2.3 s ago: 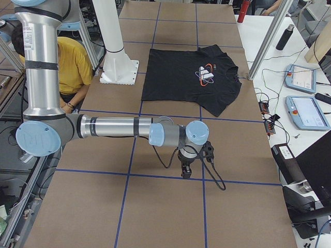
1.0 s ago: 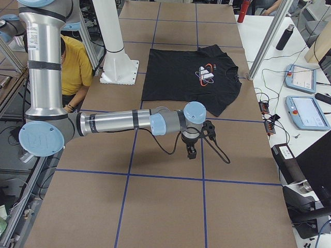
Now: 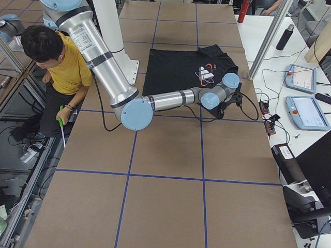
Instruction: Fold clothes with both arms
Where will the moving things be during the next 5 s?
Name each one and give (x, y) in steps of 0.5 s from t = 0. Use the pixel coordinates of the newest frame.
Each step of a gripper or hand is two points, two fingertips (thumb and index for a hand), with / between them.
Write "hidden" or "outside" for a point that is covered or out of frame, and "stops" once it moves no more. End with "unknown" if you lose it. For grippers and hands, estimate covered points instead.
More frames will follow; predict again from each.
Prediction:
hand on the left: (48, 81)/(44, 83) (52, 82)/(50, 84) (49, 79)/(47, 81) (47, 77)/(44, 79) (49, 76)/(43, 80) (50, 75)/(44, 79) (49, 83)/(45, 86) (49, 90)/(46, 93) (48, 92)/(45, 94) (47, 92)/(43, 95) (51, 99)/(48, 102)
robot's left gripper: outside outside outside outside outside outside outside outside (205, 10)/(201, 12) (214, 23)/(211, 26) (216, 34)/(213, 37)
robot's right gripper: (215, 105)/(217, 118) (218, 106)/(218, 118) (217, 109)/(217, 119) (216, 113)/(216, 117) (217, 112)/(217, 112) (213, 94)/(213, 94) (212, 85)/(212, 85) (213, 85)/(213, 85) (214, 75)/(213, 84) (210, 68)/(208, 79) (206, 68)/(204, 80)

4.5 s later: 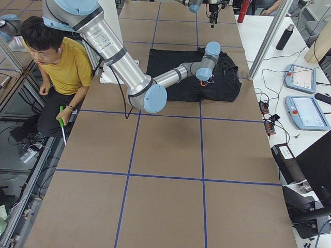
green-handled reacher tool: (65, 143) (63, 148) (60, 153) (57, 158) (55, 160) (53, 160) (51, 161) (49, 161) (48, 161) (49, 161) (50, 158)
hand on the left: (47, 92)/(43, 95) (52, 100)/(49, 103) (57, 107)/(54, 111) (60, 107)/(56, 111) (62, 107)/(58, 111) (64, 109)/(60, 113) (66, 110)/(62, 114) (66, 110)/(63, 114) (66, 110)/(63, 114) (66, 110)/(63, 114) (66, 104)/(62, 108)
robot's left gripper: (214, 24)/(211, 28) (216, 34)/(213, 38) (216, 38)/(214, 41) (216, 42)/(214, 45) (216, 43)/(214, 46) (215, 45)/(214, 47) (217, 44)/(217, 44) (218, 43)/(218, 43) (217, 53)/(217, 53) (217, 53)/(217, 54) (215, 47)/(215, 49)
robot's right gripper: (210, 68)/(208, 80) (206, 68)/(204, 79) (205, 69)/(204, 81) (205, 70)/(203, 82) (205, 70)/(203, 82) (205, 70)/(203, 82) (205, 70)/(203, 82) (204, 69)/(202, 81) (203, 70)/(202, 81) (203, 70)/(201, 81) (199, 74)/(195, 86)

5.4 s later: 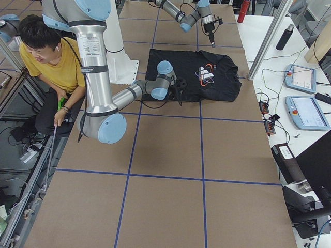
green-handled reacher tool: (51, 153) (47, 154) (42, 154) (39, 154) (37, 156) (37, 157) (40, 156) (43, 156) (46, 159) (49, 161) (47, 162)
hand on the left: (67, 98)/(61, 102) (66, 98)/(60, 103) (64, 98)/(59, 104) (63, 99)/(58, 105) (63, 101)/(57, 106) (61, 102)/(55, 107) (57, 104)/(50, 107) (56, 104)/(49, 108) (60, 103)/(53, 107) (63, 101)/(57, 106) (65, 101)/(60, 105)
hand on the right: (55, 122)/(56, 126) (53, 122)/(55, 125) (51, 121)/(53, 125) (50, 120)/(51, 124) (48, 121)/(50, 125) (47, 121)/(49, 125) (45, 120)/(47, 124) (44, 120)/(47, 124) outside outside outside
robot's left gripper: (213, 46)/(213, 48) (213, 45)/(213, 46) (213, 44)/(213, 45) (213, 44)/(213, 46) (212, 45)/(212, 46) (203, 45)/(204, 45) (179, 46)/(180, 46) (163, 44)/(164, 46) (152, 48)/(153, 50) (148, 50)/(149, 52) (147, 50)/(149, 52)
robot's right gripper: (180, 87)/(175, 98) (159, 92)/(152, 102) (149, 93)/(142, 102) (146, 94)/(139, 102) (142, 98)/(141, 99) (139, 96)/(139, 97) (137, 94)/(137, 94) stops

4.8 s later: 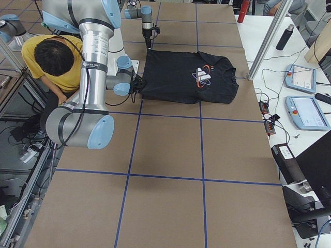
black printed t-shirt: (189, 78) (189, 78) (187, 77) (185, 76) (188, 76) (192, 76) (197, 77) (200, 77) (203, 77) stops
green-handled reacher tool: (51, 163) (40, 160) (42, 162) (45, 165) (38, 160) (27, 153) (30, 154) (36, 156) (37, 157) (36, 156) (36, 154)
hand on the right: outside outside outside outside outside (50, 117)/(52, 122) (50, 117)/(52, 122) (49, 117)/(52, 122) (49, 119)/(51, 124) (48, 121)/(49, 126) (46, 122)/(47, 127)
robot's left gripper: (147, 50)/(149, 52) (147, 50)/(149, 52) (148, 51)/(148, 51) (145, 45)/(145, 45) (149, 39)/(149, 39) (172, 39)/(172, 39) (194, 39)/(194, 39) (203, 38)/(203, 38) (208, 42)/(208, 42) (210, 46)/(210, 46) (211, 47)/(212, 47)
robot's right gripper: (136, 92)/(136, 93) (136, 92)/(136, 92) (136, 91)/(136, 92) (136, 88)/(136, 88) (138, 81)/(138, 81) (166, 74)/(166, 74) (187, 82)/(187, 82) (198, 86)/(198, 86) (207, 89)/(207, 89) (212, 93)/(212, 93) (215, 94)/(215, 94)

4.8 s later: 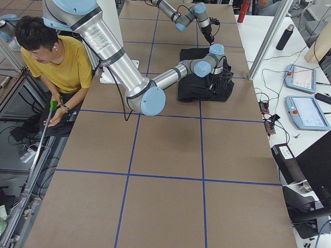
black printed t-shirt: (204, 76) (204, 76) (205, 76) (205, 76) (205, 76) (205, 76) (205, 76) (203, 77) (197, 80) (191, 83) (182, 86)
green-handled reacher tool: (37, 155) (34, 153) (31, 151) (28, 148) (36, 151) (44, 154) (43, 154) (42, 153) (46, 152) (50, 150) (51, 153)
hand on the left: (60, 101)/(53, 104) (61, 101)/(54, 104) (62, 101)/(55, 104) (63, 101)/(56, 103) (64, 101)/(57, 104) (65, 101)/(59, 104) (67, 101)/(60, 105) (66, 101)/(59, 105) (60, 103)/(53, 106) (55, 105)/(48, 108) (51, 109)/(44, 111)
robot's left gripper: (211, 47)/(211, 47) (211, 47)/(212, 47) (211, 47)/(212, 47) (210, 46)/(213, 47) (210, 46)/(213, 47) (211, 45)/(214, 47) (211, 45)/(214, 47) (211, 45)/(214, 47) (211, 45)/(214, 47) (211, 44)/(214, 45) (199, 43)/(201, 44)
robot's right gripper: (214, 94)/(214, 94) (218, 94)/(217, 95) (220, 97)/(220, 97) (222, 92)/(217, 98) (204, 90)/(196, 99) (190, 93)/(182, 101) (187, 95)/(181, 102) (184, 98)/(183, 99) (181, 97)/(181, 97) (158, 98)/(158, 98) (133, 93)/(133, 93)

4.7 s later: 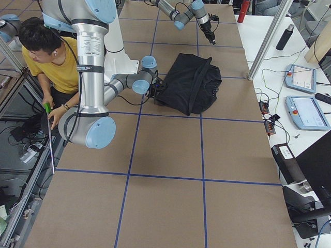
black printed t-shirt: (189, 84) (178, 86) (167, 88) (167, 88) (167, 88) (174, 86) (182, 82) (189, 80) (192, 79) stops
green-handled reacher tool: (52, 150) (50, 154) (49, 159) (42, 167) (36, 175) (36, 178) (38, 180) (36, 185) (33, 191) (38, 188) (39, 186)
hand on the left: (53, 106)/(46, 108) (50, 110)/(43, 112) (47, 115)/(41, 117) (44, 123)/(38, 124) (42, 130)/(35, 131) (42, 134)/(36, 135) (43, 138)/(37, 138) (42, 143)/(36, 143) (41, 149)/(34, 149) stops
hand on the right: (49, 118)/(52, 128) (50, 118)/(52, 125) (51, 117)/(52, 122) (53, 117)/(55, 122) stops
robot's left gripper: (208, 43)/(211, 44) (196, 44)/(198, 45) (184, 50)/(186, 51) (175, 55)/(177, 57) (173, 57)/(175, 59) (175, 58)/(175, 58) (190, 54)/(190, 54) (217, 56)/(217, 56) (226, 60)/(226, 60) (228, 55)/(230, 58) (219, 48)/(220, 51)
robot's right gripper: (148, 96)/(148, 96) (127, 91)/(127, 91) (139, 86)/(133, 90) (155, 81)/(146, 89) (158, 81)/(149, 89) (158, 81)/(149, 89) (159, 81)/(150, 89) (162, 80)/(152, 88) (165, 75)/(156, 83) (168, 73)/(159, 82) (162, 73)/(157, 81)

